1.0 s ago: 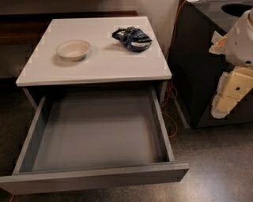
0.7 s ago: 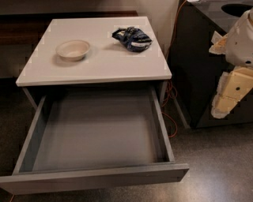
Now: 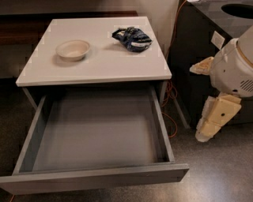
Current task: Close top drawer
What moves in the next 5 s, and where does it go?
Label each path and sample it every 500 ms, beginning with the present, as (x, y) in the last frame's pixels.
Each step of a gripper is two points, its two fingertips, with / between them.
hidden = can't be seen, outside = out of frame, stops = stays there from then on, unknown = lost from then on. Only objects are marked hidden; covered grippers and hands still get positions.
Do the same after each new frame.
gray wooden drawer: (97, 135) (97, 135) (97, 135) (97, 135) (97, 135) (97, 135) (97, 135) (97, 135) (97, 135) (97, 131) (97, 125)
robot gripper: (190, 70)/(200, 140) (171, 87)/(183, 157) (152, 104)/(165, 175) (137, 124)/(148, 191) (133, 132)/(142, 191) (127, 144)/(132, 189) (121, 155)/(122, 187) (116, 167)/(115, 186) (115, 178)/(114, 189) (118, 172)/(118, 183) (123, 163)/(122, 172)

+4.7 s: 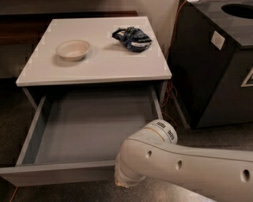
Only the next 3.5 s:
gray wooden drawer: (97, 130) (97, 123) (97, 117) (98, 110) (98, 105) (98, 103) (98, 100) (98, 97)
robot gripper: (119, 170)/(119, 181) (125, 159)/(124, 168) (129, 148)/(127, 156) (132, 136)/(130, 144) (133, 130)/(130, 138) (132, 127)/(130, 135) (131, 123)/(128, 130) (130, 119)/(127, 126)

